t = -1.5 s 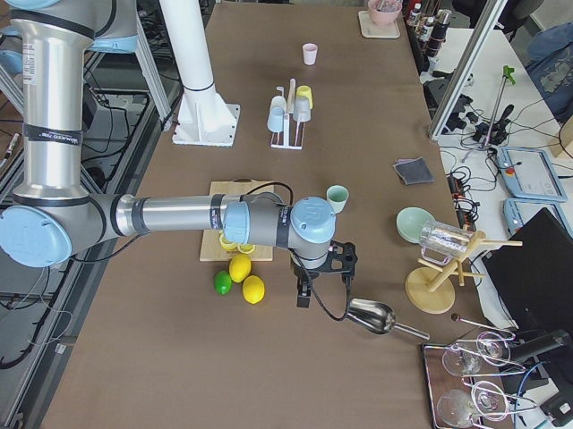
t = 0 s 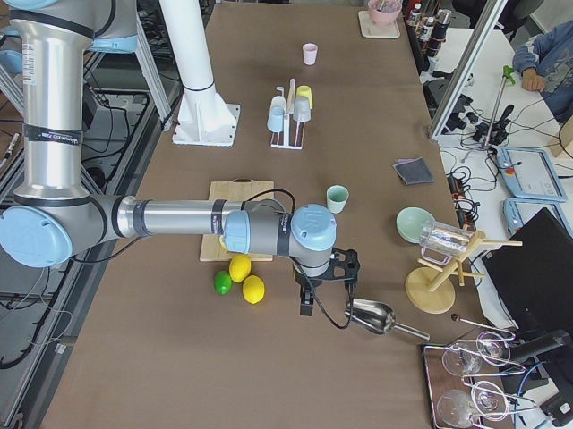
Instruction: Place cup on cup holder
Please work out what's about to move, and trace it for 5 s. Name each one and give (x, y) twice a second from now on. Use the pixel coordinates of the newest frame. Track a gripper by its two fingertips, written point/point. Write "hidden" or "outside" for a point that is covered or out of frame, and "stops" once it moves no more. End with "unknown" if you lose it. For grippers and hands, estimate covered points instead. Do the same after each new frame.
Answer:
robot's left gripper: outside outside outside outside outside outside outside outside outside/(334, 5) outside/(336, 8) (331, 4)/(330, 16)
robot's right gripper: (309, 275)/(306, 307) (308, 280)/(306, 313) (312, 282)/(311, 314) (314, 281)/(314, 313) (323, 258)/(327, 288) (329, 213)/(339, 236) (331, 183)/(344, 201) (348, 169)/(364, 185) (349, 167)/(368, 180) (338, 173)/(359, 183) (327, 179)/(348, 188)

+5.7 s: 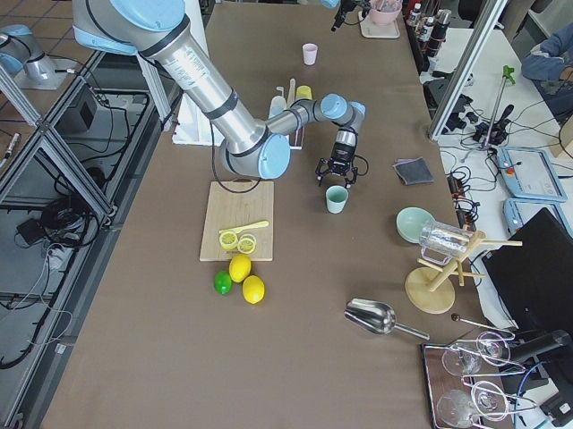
pink cup: (310, 54) (310, 54) (310, 54) (310, 54) (310, 54) (310, 54) (310, 54) (310, 54) (309, 52) (310, 47) (314, 37)
robot's left gripper: (334, 22)/(331, 32) (332, 35)/(327, 44) (325, 46)/(320, 55) (320, 53)/(314, 62) (317, 55)/(311, 63) (314, 54)/(308, 63) (313, 54)/(307, 62) (312, 54)/(307, 63) (310, 56)/(306, 62) (309, 50)/(305, 56) (316, 34)/(311, 41)
robot's right gripper: (320, 187)/(342, 193) (319, 192)/(341, 198) (321, 197)/(344, 202) (322, 203)/(345, 207) (323, 206)/(346, 211) (323, 209)/(346, 214) (322, 212)/(344, 217) (328, 214)/(346, 218) (335, 212)/(354, 216) (334, 192)/(353, 198) (331, 189)/(352, 194)

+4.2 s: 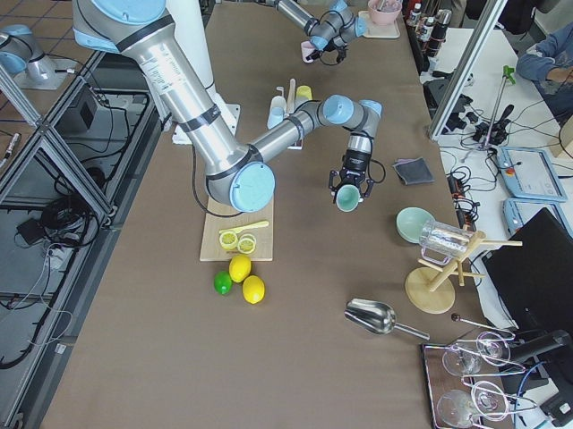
mint green cup: (348, 197) (345, 192) (341, 187) (343, 182) (347, 177) (341, 171) (333, 163) (326, 154) hidden hidden hidden
pink cup: (308, 52) (312, 42) (315, 32) (323, 29) (333, 33) (339, 41) (340, 48) (326, 52) (305, 56) (289, 61) (287, 69)
robot's left gripper: (309, 54)/(306, 60) (311, 43)/(307, 49) (319, 29)/(312, 36) (323, 28)/(317, 36) (340, 32)/(333, 40) (352, 43)/(345, 51) (349, 50)/(340, 55) (336, 54)/(325, 57) (315, 57)/(302, 58) (297, 58)/(285, 59) (295, 65)/(282, 68)
robot's right gripper: (335, 204)/(354, 208) (334, 188)/(354, 193) (328, 190)/(349, 195) (327, 189)/(347, 194) (336, 184)/(357, 187) (332, 178)/(352, 180) (321, 164)/(340, 169) (316, 150)/(334, 155) (320, 125)/(337, 130) (319, 100)/(335, 107) (321, 90)/(335, 100)

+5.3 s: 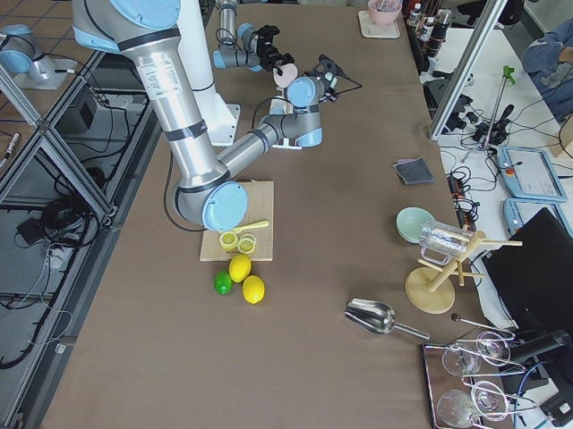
pink cup: (286, 74) (284, 76) (282, 78) (280, 80) (280, 80) (281, 81) (282, 81) (281, 86) (280, 91) stops
robot's left gripper: (294, 72)/(282, 76) (290, 75)/(278, 78) (289, 77)/(276, 80) (289, 77)/(276, 80) (289, 77)/(277, 80) (291, 76)/(278, 79) (291, 79)/(279, 82) (292, 79)/(279, 82) (293, 75)/(277, 80) (299, 60)/(282, 65) (320, 55)/(303, 62)
robot's right gripper: (320, 79)/(333, 90) (313, 78)/(326, 88) (309, 87)/(322, 96) (305, 95)/(318, 104) (304, 95)/(317, 105) (303, 95)/(316, 104) (299, 93)/(316, 105) (298, 94)/(316, 106) (299, 94)/(316, 106) (305, 91)/(322, 104) (314, 98)/(331, 112)

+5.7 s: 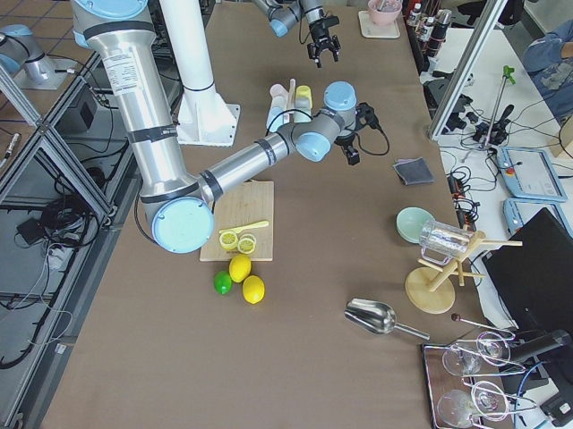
robot's left gripper: (335, 63)/(320, 69) (334, 57)/(322, 63) (334, 43)/(326, 51) (332, 17)/(330, 27) (322, 1)/(321, 11) outside/(316, 4) stops
robot's right gripper: (338, 143)/(351, 163) (336, 181)/(340, 206) (320, 229)/(312, 257) (297, 269)/(293, 299) (289, 286)/(285, 317) (290, 293)/(286, 324) (291, 289)/(287, 320) stops

